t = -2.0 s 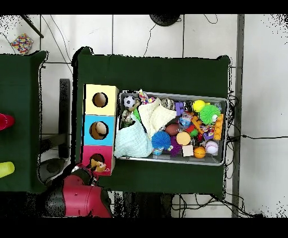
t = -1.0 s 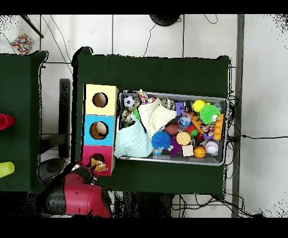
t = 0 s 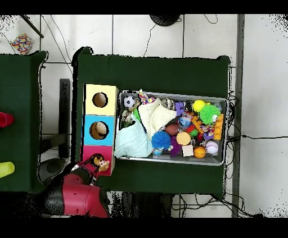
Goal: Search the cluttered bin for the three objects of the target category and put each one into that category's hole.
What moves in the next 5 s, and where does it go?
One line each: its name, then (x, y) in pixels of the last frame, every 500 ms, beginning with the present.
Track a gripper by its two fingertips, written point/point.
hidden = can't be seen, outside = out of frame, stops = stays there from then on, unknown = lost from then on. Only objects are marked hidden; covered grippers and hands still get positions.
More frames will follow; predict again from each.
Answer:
red plastic cup: (4, 120) (4, 120) (4, 120) (4, 121) (4, 123) hidden (0, 143) (0, 141) (0, 139) hidden hidden
pink plastic cup: hidden hidden hidden hidden hidden (11, 129) (16, 132) (15, 131) (12, 129) (5, 130) (0, 127)
gripper: (90, 163)/(96, 167) (89, 162)/(96, 167) (88, 163)/(96, 169) (79, 179)/(87, 185) (70, 187)/(77, 194) (73, 178)/(80, 185) (94, 162)/(102, 169) (114, 155)/(122, 162) (129, 148)/(136, 156) (142, 145)/(150, 152) (147, 144)/(155, 151)

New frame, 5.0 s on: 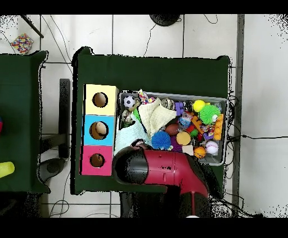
light blue cloth: (133, 141) (133, 141) (133, 141) (133, 141) (133, 141) (133, 140) (132, 136) (132, 131) (132, 128) stops
gripper: (147, 144)/(155, 151) (150, 153)/(158, 159) (150, 155)/(159, 159) (142, 157)/(150, 160) (139, 160)/(147, 162) (137, 155)/(145, 158) (135, 145)/(143, 148) (136, 135)/(144, 138) (133, 130)/(141, 133) (134, 128)/(142, 131) (135, 127)/(143, 130)

